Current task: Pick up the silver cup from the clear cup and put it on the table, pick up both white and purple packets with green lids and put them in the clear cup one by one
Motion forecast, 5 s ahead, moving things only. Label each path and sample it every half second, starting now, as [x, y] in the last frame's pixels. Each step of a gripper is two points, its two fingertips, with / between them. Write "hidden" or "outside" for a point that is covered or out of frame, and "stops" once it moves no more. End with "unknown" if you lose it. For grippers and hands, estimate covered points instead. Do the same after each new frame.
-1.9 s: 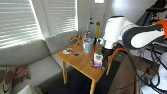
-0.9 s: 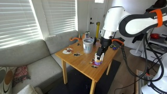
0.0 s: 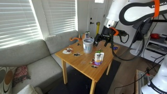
gripper: [105, 46]/[96, 46] [104, 45]/[96, 44] [101, 39]/[94, 39] [95, 37]/[89, 38] [88, 40]/[83, 42] [85, 42]/[82, 43] [85, 42]/[84, 43] [85, 42]/[85, 42] [85, 40]/[85, 40] [89, 38]/[89, 38] [91, 38]/[91, 38]

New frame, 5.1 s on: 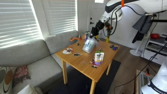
clear plastic cup: [90, 45] [88, 45] [88, 46] [86, 45] [85, 45] [85, 44] [85, 45] [84, 46] [84, 46] [85, 47] [86, 48]
silver cup with teal label: [89, 45] [88, 45] [88, 46] [86, 46] [85, 45] [85, 45] [85, 46] [85, 47] [84, 46] [86, 47] [86, 48]
gripper: [91, 38]/[91, 38] [90, 38]/[90, 38] [91, 40]/[91, 39] [89, 40]/[89, 39] [89, 39]/[89, 39] [89, 39]/[89, 39] [88, 41]/[88, 40] [88, 41]/[88, 41] [87, 40]/[87, 40] [88, 42]/[88, 41] [89, 43]/[88, 43]

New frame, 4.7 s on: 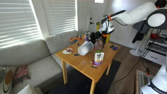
silver cup with teal label: [86, 48] [86, 48] [85, 48] [85, 48] [84, 48] [84, 48] [84, 48] [87, 45] [90, 43] [93, 40] [101, 39]
gripper: [88, 42]/[88, 42] [88, 44]/[88, 43] [89, 43]/[88, 38] [90, 41]/[88, 34] [91, 41]/[89, 35] [89, 43]/[88, 39] [88, 43]/[88, 42] [88, 41]/[88, 41] [89, 38]/[89, 38] [94, 35]/[94, 35] [101, 34]/[101, 34]

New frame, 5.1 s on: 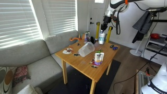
clear plastic cup: [87, 49] [87, 50] [88, 50] [87, 50] [87, 49] [86, 49] [86, 49] [86, 48] [90, 45] [93, 43] [92, 44]
gripper: [102, 34]/[101, 34] [102, 35]/[102, 35] [101, 37]/[101, 37] [99, 34]/[97, 35] [95, 34]/[91, 33] [94, 42]/[90, 40] [92, 45]/[89, 43] [89, 45]/[88, 44] [91, 41]/[91, 41] [93, 39]/[93, 39] [91, 41]/[91, 41]

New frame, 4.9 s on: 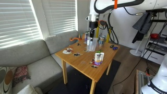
white and purple packet with green lid: [99, 58] [99, 58] [99, 58] [99, 58] [99, 58] [99, 58] [99, 58] [99, 58] [99, 58] [99, 56] [100, 49]
gripper: [92, 41]/[92, 41] [89, 41]/[89, 41] [87, 38]/[86, 40] [90, 36]/[90, 37] [100, 43]/[104, 42] [101, 45]/[105, 45] [103, 49]/[108, 50] [100, 51]/[105, 53] [98, 54]/[100, 56] [98, 53]/[99, 54] [101, 44]/[102, 44]

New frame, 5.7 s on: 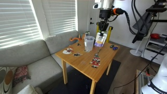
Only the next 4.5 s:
white and purple packet with green lid: [100, 39] [96, 30] [91, 33] [89, 37] [90, 40] [90, 44] stops
gripper: [101, 35]/[102, 36] [97, 26]/[97, 27] [92, 30]/[91, 30] [90, 34]/[90, 34] [91, 36]/[91, 36] [92, 34]/[91, 35] [93, 27]/[90, 27] [93, 27]/[90, 28] [93, 30]/[88, 30] [93, 32]/[87, 31]

